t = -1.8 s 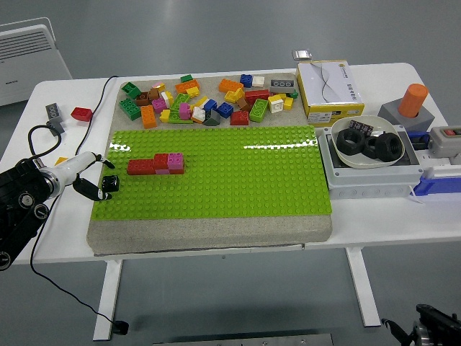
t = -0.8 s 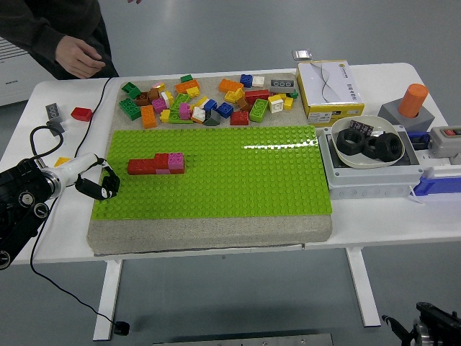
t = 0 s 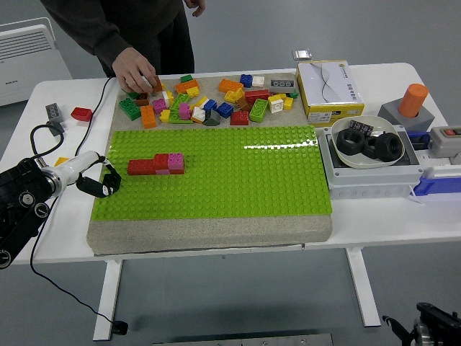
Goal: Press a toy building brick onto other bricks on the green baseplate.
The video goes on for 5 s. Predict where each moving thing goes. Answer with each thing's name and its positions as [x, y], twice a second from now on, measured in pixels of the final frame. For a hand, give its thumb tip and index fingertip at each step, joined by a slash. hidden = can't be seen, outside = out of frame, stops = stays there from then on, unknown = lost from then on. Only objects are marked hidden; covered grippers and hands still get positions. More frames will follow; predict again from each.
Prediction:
black toy brick: [112, 182] [116, 176] [129, 167] [141, 162] [145, 160] stops
brown toy brick: [155, 84] [90, 72] hidden [110, 186] stops
left robot hand: [117, 189]/[117, 176] [121, 182]/[122, 169] [133, 174]/[136, 161] [144, 170]/[148, 156] [148, 168]/[152, 154] stops
right robot hand: [383, 317]/[395, 345] [383, 316]/[395, 345] [383, 314]/[395, 345] [383, 310]/[393, 345] [382, 306]/[391, 344] [382, 305]/[391, 343] stops
human hand on the left: [156, 81]/[152, 91] [95, 67]/[88, 76] [71, 124]/[61, 133] [75, 151]/[61, 160] [47, 84]/[37, 91] outside outside outside outside outside outside
human hand on the right: [190, 7]/[194, 16] [203, 19]/[204, 26] [197, 19]/[200, 26] [184, 12]/[186, 17] [172, 16]/[175, 23] [139, 14]/[146, 23] outside outside outside outside outside

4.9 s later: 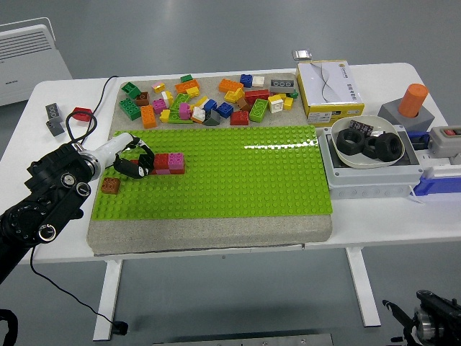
left robot hand: [150, 170]/[152, 155] [149, 169]/[153, 154] [151, 170]/[152, 150] [158, 169]/[150, 137] [155, 169]/[138, 137] [166, 171]/[146, 145] [164, 179]/[144, 155] [166, 181]/[146, 157] [169, 183]/[148, 159] [168, 183]/[147, 159] [164, 179]/[143, 156]
right robot hand: [382, 301]/[390, 339] [382, 301]/[390, 339] [383, 301]/[391, 339] [384, 303]/[392, 341] [385, 310]/[394, 345] stops

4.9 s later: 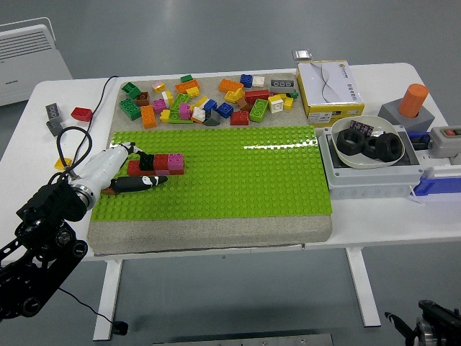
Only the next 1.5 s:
left robot hand: [167, 178]/[147, 156] [151, 180]/[129, 153] [123, 173]/[100, 146] [108, 169]/[86, 143]

